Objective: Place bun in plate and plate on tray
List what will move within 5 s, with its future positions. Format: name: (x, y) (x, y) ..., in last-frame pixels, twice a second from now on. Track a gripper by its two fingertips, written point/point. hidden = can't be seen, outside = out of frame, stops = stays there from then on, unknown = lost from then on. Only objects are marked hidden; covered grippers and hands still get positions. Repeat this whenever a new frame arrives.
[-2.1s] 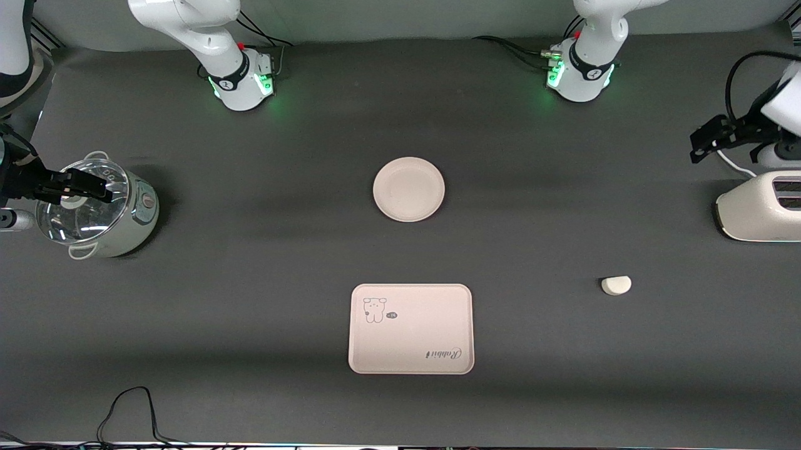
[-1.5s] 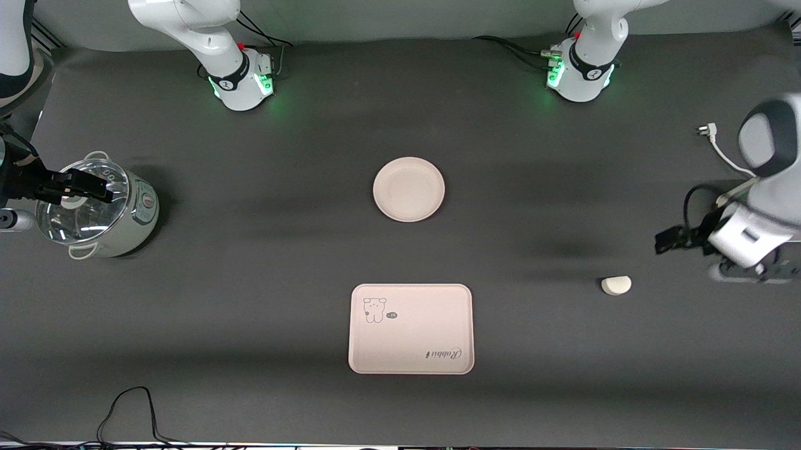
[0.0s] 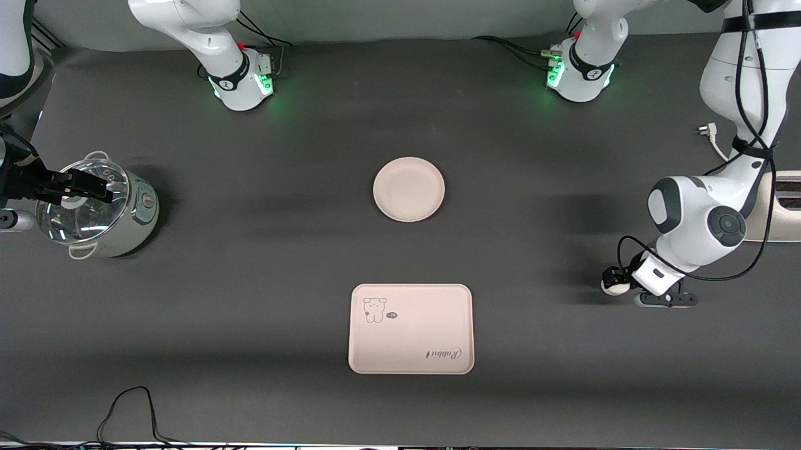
white bun: (616, 285) (613, 286) (614, 290) (561, 253) (499, 210) (436, 182) (406, 185) (405, 193) (406, 198) stops
robot's left gripper: (606, 286)/(631, 286) (611, 287)/(625, 287) (615, 289)/(624, 289) (607, 272)/(615, 272) (522, 204)/(533, 202) (427, 178)/(437, 175) (406, 192)/(416, 188) (402, 197)/(423, 189) (406, 206)/(437, 195) (495, 236)/(531, 223) (648, 226)/(694, 218)
robot's right gripper: (63, 200)/(109, 198) (63, 200)/(109, 198) (63, 200)/(109, 198) (63, 200)/(109, 198) (63, 200)/(110, 199) (64, 200)/(110, 199) (64, 200)/(110, 199) (64, 200)/(110, 199) (64, 200)/(111, 199) (92, 201)/(137, 195) (183, 182)/(230, 174)

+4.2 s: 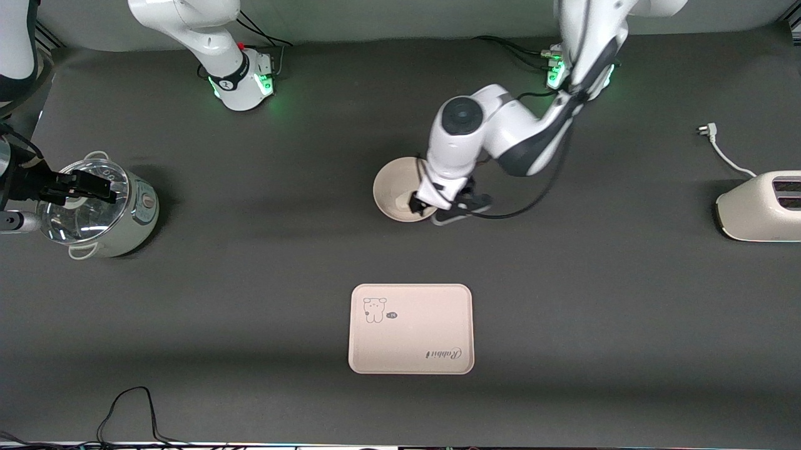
robot's left gripper: (423, 214)/(456, 202) (555, 240)/(594, 227) (682, 207)/(729, 201) (725, 182)/(777, 176) (737, 169)/(792, 163) (735, 175)/(788, 170) (718, 181)/(770, 176) (721, 187)/(774, 182) stops
robot's right gripper: (68, 201)/(114, 199) (120, 198)/(166, 189) (233, 164)/(279, 157) (313, 124)/(357, 116) (324, 122)/(365, 113) (340, 152)/(376, 146) (355, 178)/(387, 173) (361, 194)/(390, 190) (362, 196)/(391, 192) (366, 194)/(386, 191) (372, 194)/(381, 192)

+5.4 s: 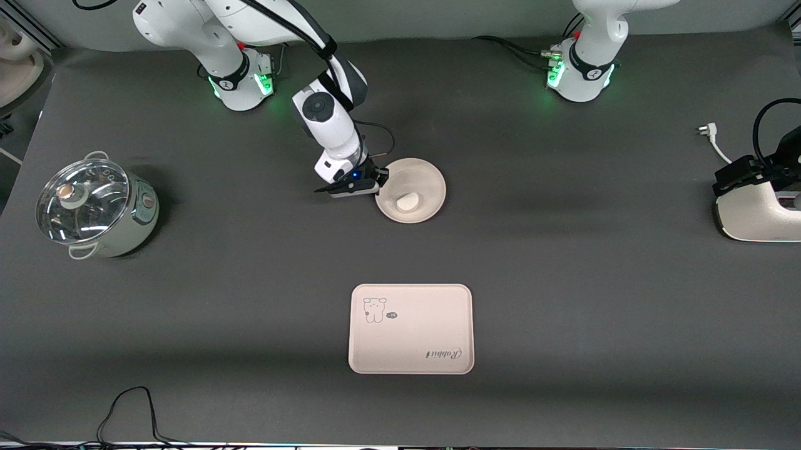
white bun: (407, 201) (404, 205) (404, 192) (409, 253) (410, 295) (409, 326) (408, 346) stops
round cream plate: (411, 190) (408, 192) (408, 179) (415, 239) (416, 280) (415, 311) (414, 331) stops
robot's right gripper: (376, 193)/(377, 193) (370, 195)/(372, 195) (368, 181)/(369, 181) (372, 233)/(374, 233) (376, 296)/(378, 296) (372, 323)/(374, 323) (376, 326)/(378, 326) (371, 324)/(382, 326) (351, 314)/(385, 318) (285, 271)/(324, 276) (175, 210)/(218, 212)

